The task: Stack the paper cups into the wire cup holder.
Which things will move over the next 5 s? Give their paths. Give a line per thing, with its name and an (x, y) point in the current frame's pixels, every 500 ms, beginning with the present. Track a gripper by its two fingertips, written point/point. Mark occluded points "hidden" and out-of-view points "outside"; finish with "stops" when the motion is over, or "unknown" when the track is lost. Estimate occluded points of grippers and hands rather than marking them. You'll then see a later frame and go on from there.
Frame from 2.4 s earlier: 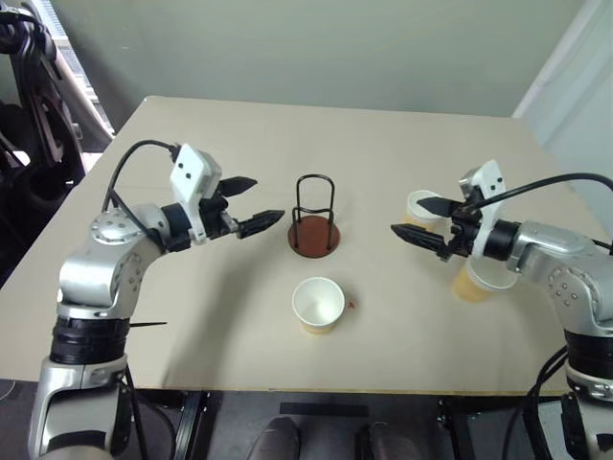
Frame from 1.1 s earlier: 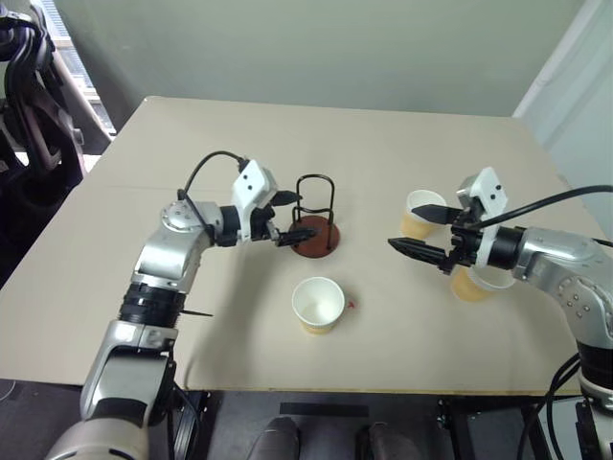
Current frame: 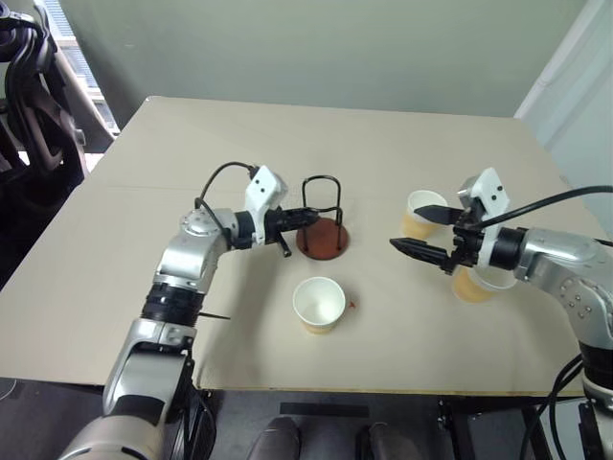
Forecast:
wire cup holder with wooden base: (322, 221) (355, 231) (388, 253) (392, 257) (391, 262) (390, 266) (389, 266) (388, 266) (394, 264) stops
left gripper: (317, 212)/(319, 217) (349, 221)/(351, 226) (384, 243)/(385, 247) (388, 245)/(389, 252) (382, 239)/(384, 264) (376, 234)/(378, 275) (353, 205)/(362, 244) (328, 184)/(333, 228) (313, 187)/(321, 229) stops
right gripper: (414, 211)/(389, 241) (440, 215)/(415, 246) (461, 228)/(434, 260) (478, 224)/(448, 255) (475, 222)/(445, 253) (472, 219)/(442, 251) (465, 205)/(434, 238) (450, 189)/(421, 225) (440, 195)/(416, 234) (441, 163)/(418, 200) (460, 181)/(435, 220)

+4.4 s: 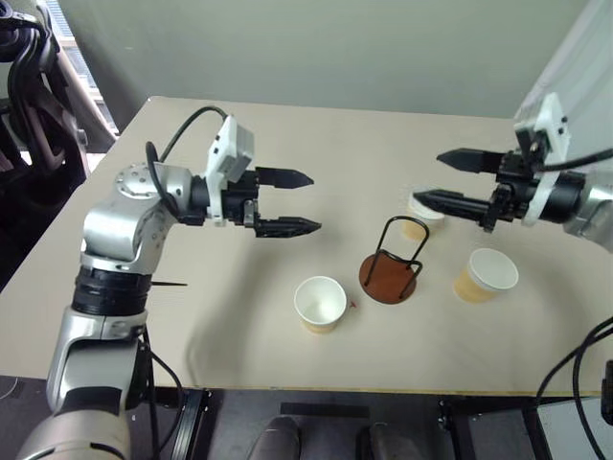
tan paper cup: (424, 215) (424, 215) (424, 215) (424, 215) (425, 215) (425, 216) (439, 201) (446, 192) (443, 193) (427, 204) (420, 227)
left gripper: (314, 182)/(322, 225) (316, 185)/(323, 228) (317, 184)/(323, 228) (318, 183)/(324, 228) (321, 182)/(326, 227) (321, 182)/(327, 226) (323, 181)/(329, 224) (326, 180)/(332, 223) (329, 179)/(335, 222) (330, 179)/(335, 222) (334, 201)/(329, 248)
right gripper: (436, 158)/(413, 195) (463, 180)/(437, 219) (451, 184)/(430, 224) (438, 194)/(421, 234) (429, 207)/(418, 237) (427, 217)/(418, 232) (440, 205)/(430, 214) (450, 196)/(436, 207) (451, 197)/(434, 211) (437, 208)/(420, 224) (428, 233)/(415, 247)

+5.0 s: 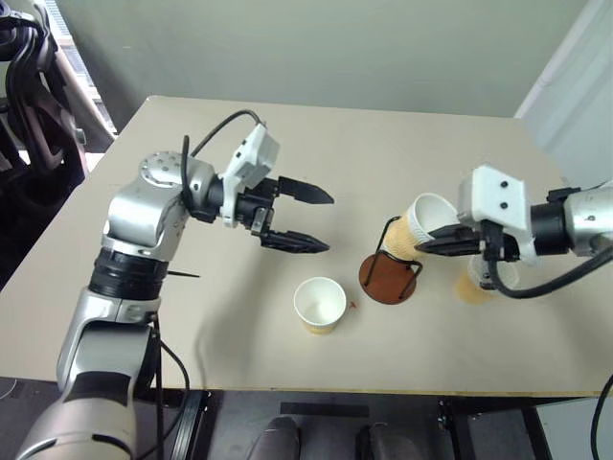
tan paper cup: (420, 227) (408, 250) (401, 264) stops
tan paper cup: (487, 275) (487, 275) (487, 275) (487, 275) (487, 275) (487, 275) (489, 272) (490, 243) (463, 199) (441, 213) (431, 233)
left gripper: (334, 201)/(329, 248) (338, 201)/(334, 248) (344, 200)/(340, 248) (351, 200)/(345, 249) (350, 199)/(344, 248) stops
right gripper: (428, 233)/(415, 247) (416, 216)/(405, 244) (429, 216)/(416, 250) (471, 241)/(454, 271) (490, 259)/(473, 289) (492, 268)/(478, 297) (492, 274)/(479, 290) (494, 249)/(478, 260) (474, 207)/(451, 221) (453, 222)/(432, 237) (443, 242)/(426, 257)

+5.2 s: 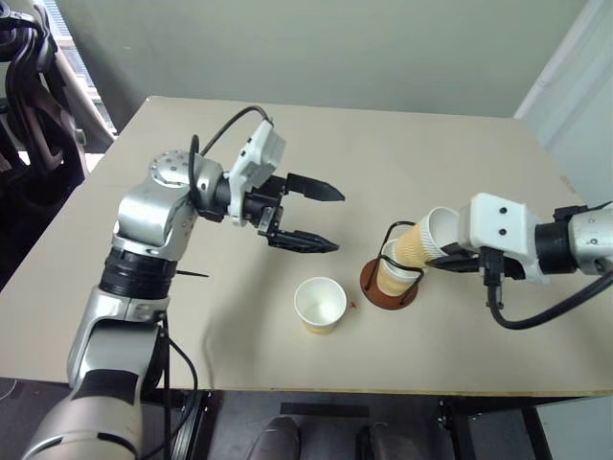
tan paper cup: (429, 238) (416, 250) (405, 264) stops
tan paper cup: (320, 305) (320, 305) (320, 305) (320, 305) (320, 305) (320, 305) (320, 305) (320, 305) (320, 300) (325, 273) (347, 246)
left gripper: (345, 198)/(339, 247) (343, 198)/(337, 247) (342, 198)/(336, 247) (319, 242)/(303, 292) (322, 241)/(301, 296) (322, 262)/(294, 316) (326, 292)/(290, 345) (324, 290)/(288, 335) (322, 307)/(304, 334) (323, 283)/(325, 295) (344, 252)/(348, 268)
right gripper: (441, 248)/(425, 263) (420, 249)/(414, 269) (401, 208)/(391, 246) (401, 187)/(389, 223) (414, 207)/(404, 246) (415, 222)/(408, 266) (415, 262)/(415, 307) (415, 264)/(415, 310) (416, 263)/(415, 307) (425, 260)/(420, 299) (436, 263)/(429, 299)

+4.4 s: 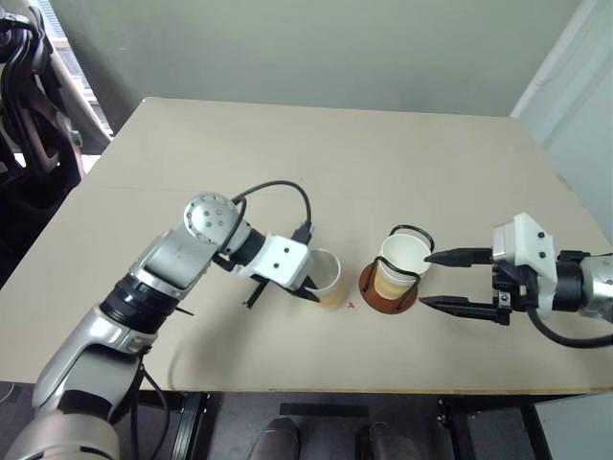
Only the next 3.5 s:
tan paper cup: (321, 279) (343, 251) (365, 224) (387, 209) (402, 214) (411, 223) (415, 240) (419, 257)
left gripper: (319, 289)/(320, 301) (340, 258)/(343, 274) (361, 228)/(366, 246) (381, 210)/(388, 232) (395, 217)/(400, 238) (407, 220)/(405, 245) (418, 224)/(399, 259) (429, 228)/(394, 272)
right gripper: (423, 260)/(419, 299) (434, 262)/(427, 299) (444, 265)/(436, 298) (450, 268)/(441, 299) (452, 273)/(442, 305) stops

